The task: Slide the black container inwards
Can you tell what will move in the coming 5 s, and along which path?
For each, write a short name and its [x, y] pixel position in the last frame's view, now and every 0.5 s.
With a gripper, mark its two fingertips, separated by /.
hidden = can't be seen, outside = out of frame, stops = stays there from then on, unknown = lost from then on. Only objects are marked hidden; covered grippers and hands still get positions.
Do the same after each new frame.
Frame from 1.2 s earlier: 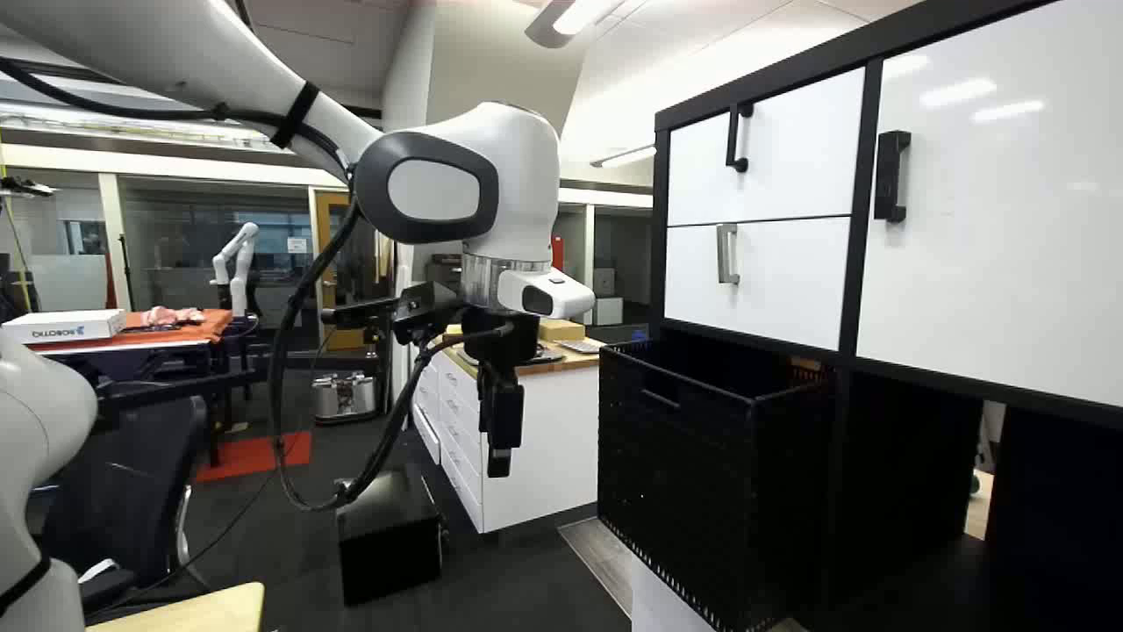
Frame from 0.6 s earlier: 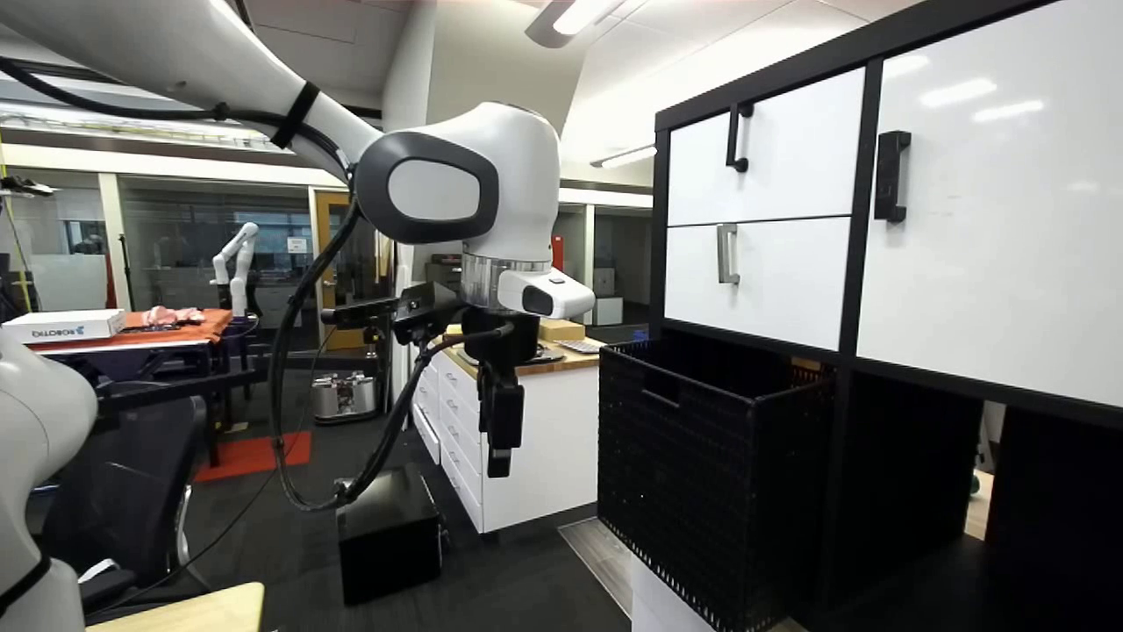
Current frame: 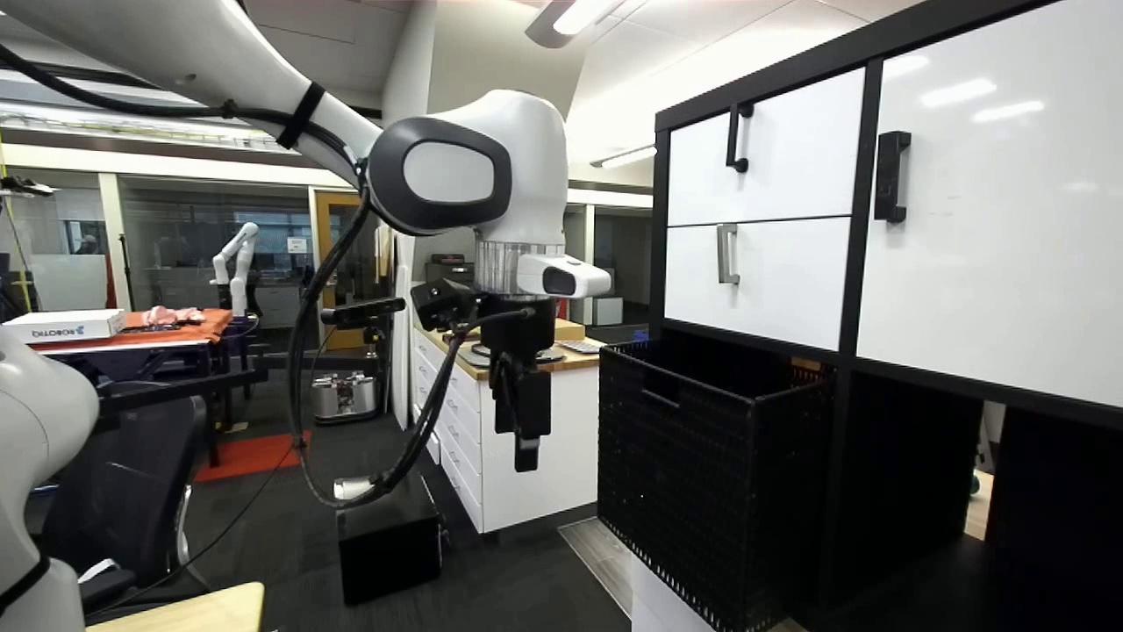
black woven container: [716, 472] [716, 472] [716, 472] [716, 472] [716, 472] [719, 472] [733, 468] [749, 464] [766, 459] stops
gripper: [527, 470]/[506, 435] [634, 423]/[581, 409] [705, 394]/[636, 396] [688, 423]/[620, 417] [663, 475]/[608, 455] [678, 495]/[629, 473] [714, 479]/[666, 459] [743, 468]/[695, 450] [761, 459]/[713, 442] [752, 468]/[704, 450] [698, 472]/[654, 451]

